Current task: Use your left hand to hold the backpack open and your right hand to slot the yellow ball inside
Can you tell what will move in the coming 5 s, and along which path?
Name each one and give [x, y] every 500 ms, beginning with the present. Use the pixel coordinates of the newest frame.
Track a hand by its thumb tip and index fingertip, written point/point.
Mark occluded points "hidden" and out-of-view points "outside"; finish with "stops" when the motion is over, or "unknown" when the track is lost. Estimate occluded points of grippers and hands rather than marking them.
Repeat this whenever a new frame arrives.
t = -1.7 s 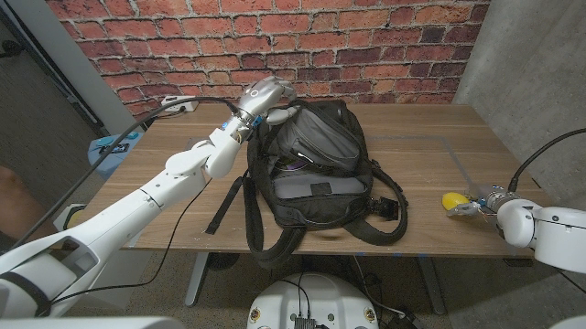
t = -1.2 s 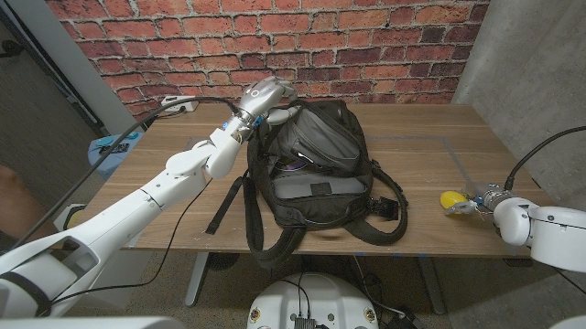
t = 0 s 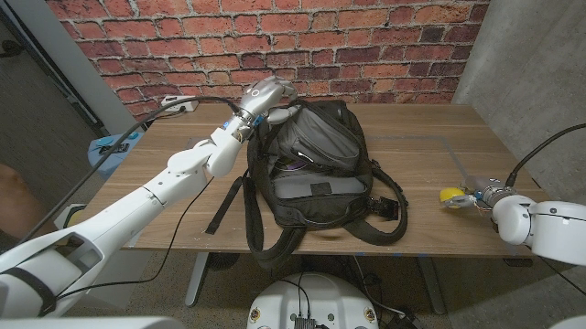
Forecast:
yellow lemon-shaped ball: [452, 197] [450, 192] [448, 186] [444, 183] [438, 182] [431, 180] [426, 179] [421, 179] [413, 178] [398, 174] [383, 169]
left robot hand: [298, 108]/[296, 95] [298, 106]/[296, 94] [297, 104]/[295, 93] [296, 103]/[294, 92] [293, 101]/[291, 92] [289, 99]/[286, 90] [285, 97]/[282, 87] stops
right robot hand: [440, 203]/[455, 192] [438, 198]/[454, 187] [435, 192]/[451, 182] [431, 190]/[447, 179] [424, 189]/[441, 178] [418, 188]/[435, 176] [412, 187]/[429, 175] [407, 187]/[423, 173] [400, 187]/[417, 172] [385, 183]/[402, 167] [371, 179]/[386, 163]

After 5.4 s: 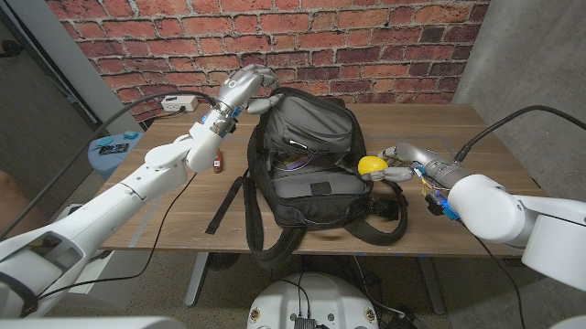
yellow lemon-shaped ball: [373, 166] [362, 164] [354, 163] [346, 162] [339, 161] [331, 161] [324, 162] stops
right robot hand: [362, 176]/[377, 160] [352, 173]/[366, 156] [343, 171]/[358, 154] [335, 169]/[350, 154] [328, 168]/[343, 153] [321, 168]/[336, 153] [313, 167]/[329, 153] [311, 168]/[326, 155] [312, 170]/[327, 157] stops

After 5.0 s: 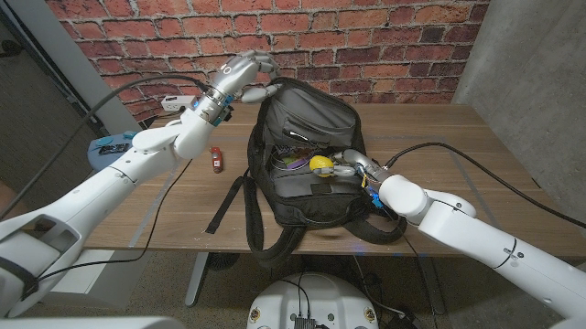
right robot hand: [313, 171]/[329, 159] [312, 170]/[327, 160] [312, 169]/[328, 159] [312, 170]/[328, 161] [311, 171]/[323, 163] [311, 169]/[320, 163] [312, 166]/[321, 160] [312, 164]/[322, 156] [314, 162]/[325, 154] [318, 161]/[328, 156] [326, 165]/[335, 161]

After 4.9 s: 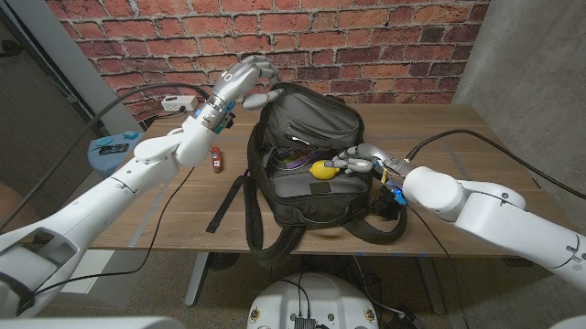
left robot hand: [280, 91]/[278, 81] [281, 91]/[279, 80] [281, 90]/[280, 80] [282, 90]/[280, 80] [284, 90]/[282, 80] [284, 92]/[283, 81] [285, 93]/[284, 83] [285, 96]/[285, 86] [286, 98]/[287, 89] [286, 100]/[289, 91] [287, 103]/[290, 94]
right robot hand: [324, 164]/[333, 160] [335, 168]/[344, 165] [345, 171]/[355, 168] [354, 169]/[366, 165] [363, 163]/[375, 160] [368, 154]/[379, 150] [371, 146]/[382, 142] [371, 140]/[382, 136] [372, 135]/[382, 131] stops

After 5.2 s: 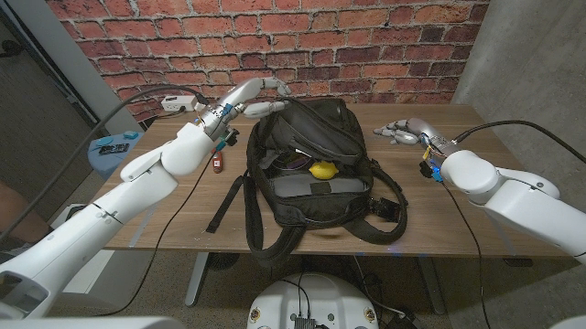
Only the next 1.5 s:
left robot hand: [287, 104]/[290, 95] [291, 106]/[293, 98] [296, 110]/[299, 102] [298, 107]/[303, 103]

